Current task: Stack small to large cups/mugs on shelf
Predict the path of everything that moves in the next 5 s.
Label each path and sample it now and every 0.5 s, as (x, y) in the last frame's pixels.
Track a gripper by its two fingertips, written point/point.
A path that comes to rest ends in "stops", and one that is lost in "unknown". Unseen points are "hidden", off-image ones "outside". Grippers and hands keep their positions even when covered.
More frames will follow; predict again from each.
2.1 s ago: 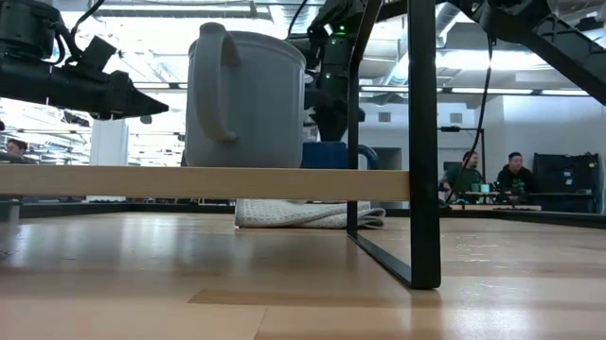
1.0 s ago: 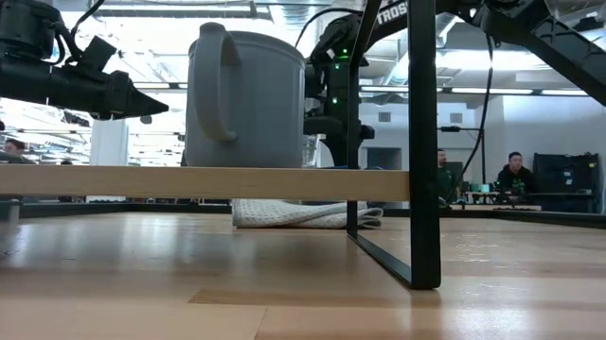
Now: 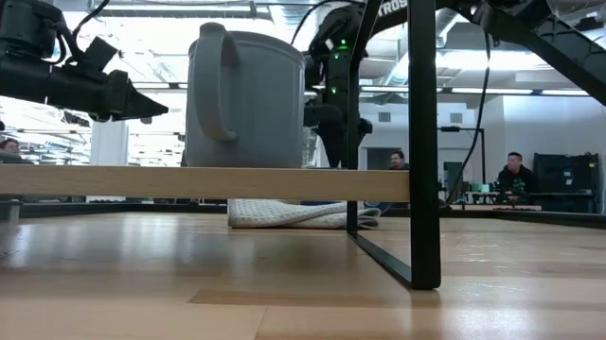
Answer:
robot's left gripper: (160, 113)/(166, 112) (165, 89)/(167, 84) (171, 88)/(174, 83) (171, 85)/(174, 80) (172, 84)/(175, 78) (182, 87)/(184, 80) (223, 87)/(225, 79) (261, 105)/(268, 98) (291, 136)/(300, 130) (296, 163)/(306, 159) (298, 168)/(309, 165)
robot's right gripper: (331, 171)/(343, 171) (334, 128)/(347, 130) (352, 30)/(363, 36) outside (449, 51)/(461, 54) (431, 84)/(438, 93) (442, 90)/(447, 101) (443, 96)/(448, 106) (443, 96)/(448, 106) (444, 99)/(448, 109) (445, 103)/(449, 113)

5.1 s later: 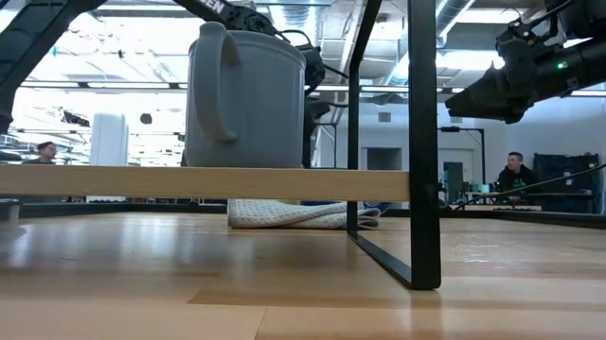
blue mug with beige base: (332, 197) (330, 197) (326, 196) (316, 194) (312, 194) (312, 194) (312, 194) (311, 193) (311, 192) (299, 156) (285, 111)
folded grey towel: (302, 212) (301, 212) (286, 213) (257, 214) (247, 215) (240, 215) (233, 215) (225, 216) (216, 216) (210, 216) (205, 216)
robot's left gripper: (296, 172)/(306, 168) (298, 182)/(308, 179) (304, 177)/(307, 177) (303, 177)/(305, 177) (303, 179)/(305, 178) (303, 180)/(305, 179) (302, 182)/(305, 181) (305, 182)/(305, 181) (305, 181)/(305, 181) (310, 160)/(310, 160) (292, 101)/(292, 101)
robot's right gripper: (445, 104)/(449, 113) (446, 108)/(450, 116) (447, 110)/(450, 118) (447, 111)/(451, 119) (450, 119)/(453, 126) stops

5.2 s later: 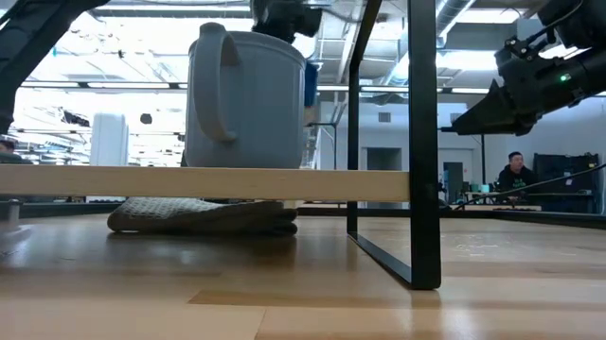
blue mug with beige base: (279, 93) (243, 61) (175, 63) (134, 68) (101, 82) (94, 95) (96, 101) (97, 100) (94, 98) stops
robot's left gripper: (276, 85)/(276, 85) (247, 59)/(247, 59) (186, 73)/(186, 73) (164, 85)/(164, 85) (146, 101)/(146, 101) (140, 114)/(140, 114) (142, 114)/(141, 112) (145, 111)/(144, 108) (139, 111)/(138, 106) (151, 116)/(149, 102) (180, 76)/(176, 62)
robot's right gripper: (452, 126)/(457, 133) (451, 123)/(456, 132) (445, 106)/(451, 118) (442, 94)/(448, 108) stops

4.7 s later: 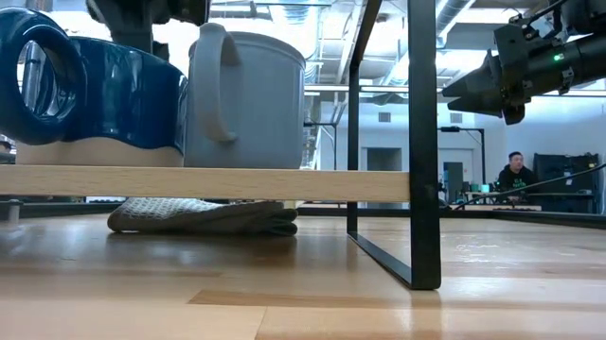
pale green cup: (272, 188) (272, 188) (272, 188) (272, 188) (272, 188) (271, 188) (269, 188) (267, 187) (250, 177) hidden (98, 35)
robot's left gripper: (156, 98)/(153, 80) (201, 82)/(199, 75) (236, 103)/(241, 98) (255, 109)/(262, 101) (259, 134)/(268, 131) (249, 144)/(259, 141) (250, 169)/(260, 168) (252, 172)/(256, 172) (249, 168)/(249, 168) (205, 115)/(205, 115) (136, 55)/(136, 55)

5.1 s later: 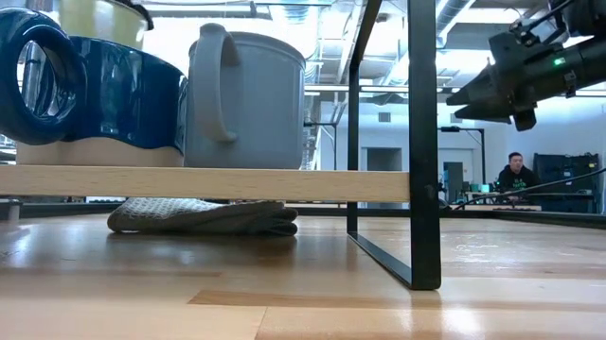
pale green cup: (98, 35) (52, 55) (24, 69) (17, 91) (15, 98) stops
robot's left gripper: (124, 52)/(124, 51) (73, 67)/(73, 67) (50, 57)/(49, 57) (49, 70)/(49, 69) (29, 87)/(28, 86) (39, 90)/(25, 85) (51, 91)/(14, 77) (82, 23)/outside outside (136, 4)/(144, 5) (149, 34)/(155, 34)
robot's right gripper: (446, 102)/(455, 116) (445, 90)/(453, 106) (444, 90)/(453, 105) (444, 90)/(453, 105) (444, 89)/(453, 105) (444, 89)/(453, 105) (444, 88)/(453, 104) (444, 88)/(453, 104) (443, 67)/(453, 77) (447, 74)/(460, 79) (446, 75)/(457, 80)

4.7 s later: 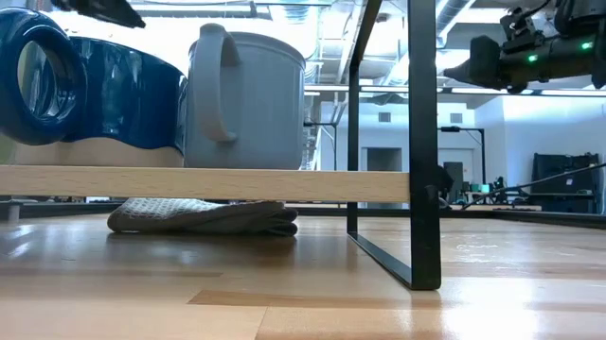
robot's left gripper: (135, 25)/(143, 26) (167, 13)/(171, 10) (167, 53)/(175, 51) (166, 63)/(174, 61) (147, 74)/(157, 72) (145, 94)/(155, 92) (146, 109)/(155, 109) stops
robot's right gripper: (445, 74)/(457, 79) (447, 76)/(458, 82) (449, 84)/(459, 90) (452, 98)/(462, 104) (463, 91)/(473, 98) (470, 92)/(480, 100) stops

